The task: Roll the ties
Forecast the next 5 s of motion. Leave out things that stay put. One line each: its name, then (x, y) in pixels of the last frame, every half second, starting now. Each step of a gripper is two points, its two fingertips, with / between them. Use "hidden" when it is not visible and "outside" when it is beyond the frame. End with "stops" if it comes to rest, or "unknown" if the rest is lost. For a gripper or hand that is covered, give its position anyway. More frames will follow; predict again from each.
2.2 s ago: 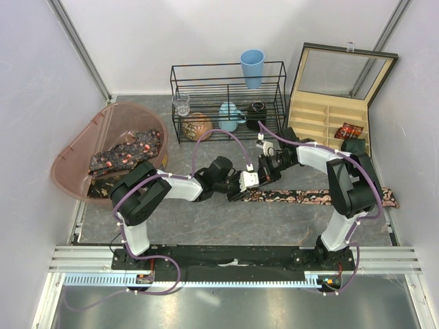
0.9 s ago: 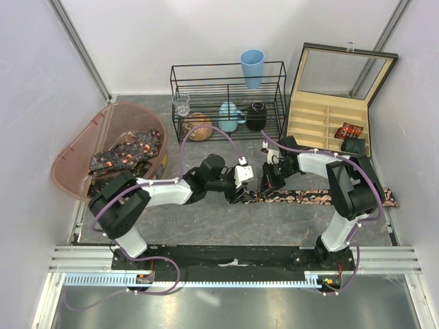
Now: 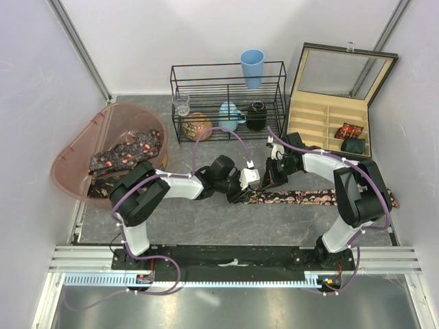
robot's left gripper: (248, 194)/(249, 200) (247, 192)/(250, 204) (251, 185)/(253, 198) (253, 194)/(254, 198) (251, 195)/(252, 198) (251, 195)/(252, 198) (252, 194)/(253, 199) (245, 183)/(249, 198) (244, 192)/(246, 202) (255, 186)/(255, 192) (263, 187)/(264, 195)

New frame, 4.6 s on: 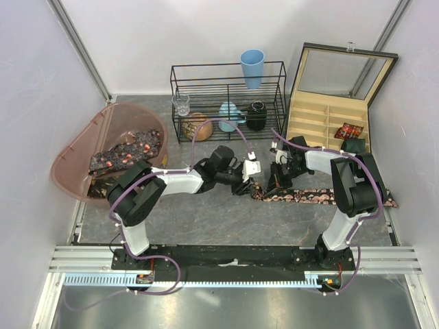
robot's left gripper: (256, 185)/(257, 192) (263, 187)/(264, 195) (256, 188)/(258, 201) (253, 189)/(255, 197) (251, 186)/(253, 201) (253, 185)/(255, 200) (251, 187)/(252, 195) (257, 186)/(257, 191) (263, 188)/(264, 195) (260, 190)/(260, 196) (256, 186)/(258, 196)

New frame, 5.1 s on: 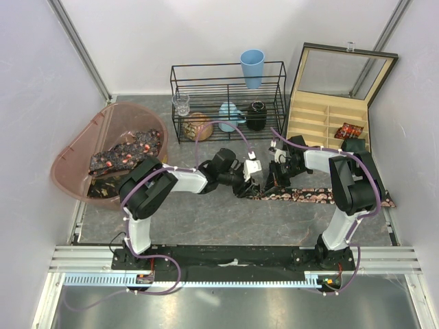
robot's left gripper: (255, 184)/(257, 194) (257, 183)/(258, 189) (263, 183)/(264, 191) (248, 178)/(250, 193) (251, 187)/(251, 197) (261, 185)/(262, 192) (265, 186)/(266, 193) (263, 189)/(264, 194) stops
robot's right gripper: (264, 192)/(264, 192) (264, 192)/(264, 192) (264, 192)/(264, 192) (264, 192)/(264, 192) (264, 192)/(264, 192) (264, 192)/(264, 192) (264, 192)/(264, 192) (264, 191)/(264, 191) (267, 181)/(272, 183) (262, 186)/(266, 187) (260, 187)/(264, 188)

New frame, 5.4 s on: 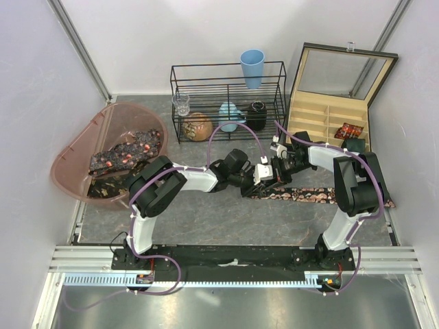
black floral tie: (319, 195) (319, 195) (319, 195) (316, 195) (309, 191) stops
robot's left gripper: (263, 191)/(263, 194) (263, 190)/(263, 194) (263, 188)/(264, 196) (249, 184)/(253, 197) (241, 185)/(246, 199) (250, 176)/(253, 192) (251, 187)/(253, 195) (252, 188)/(253, 193) (252, 188)/(253, 193) (247, 185)/(250, 198) (250, 185)/(251, 197)
robot's right gripper: (264, 188)/(264, 188) (266, 189)/(266, 189) (267, 189)/(267, 189) (266, 189)/(266, 189) (254, 186)/(254, 186) (255, 187)/(255, 187) (255, 187)/(255, 187) (257, 189)/(259, 189) (259, 188)/(259, 188) stops

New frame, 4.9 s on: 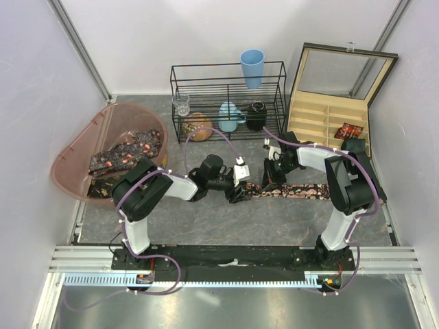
robot's left gripper: (249, 185)/(251, 197) (258, 184)/(259, 192) (262, 186)/(263, 193) (259, 188)/(260, 195) (258, 189)/(259, 195) (258, 190)/(259, 195) (259, 190)/(259, 196) (258, 188)/(260, 200) (247, 188)/(250, 202) (254, 187)/(257, 200) (255, 190)/(256, 196)

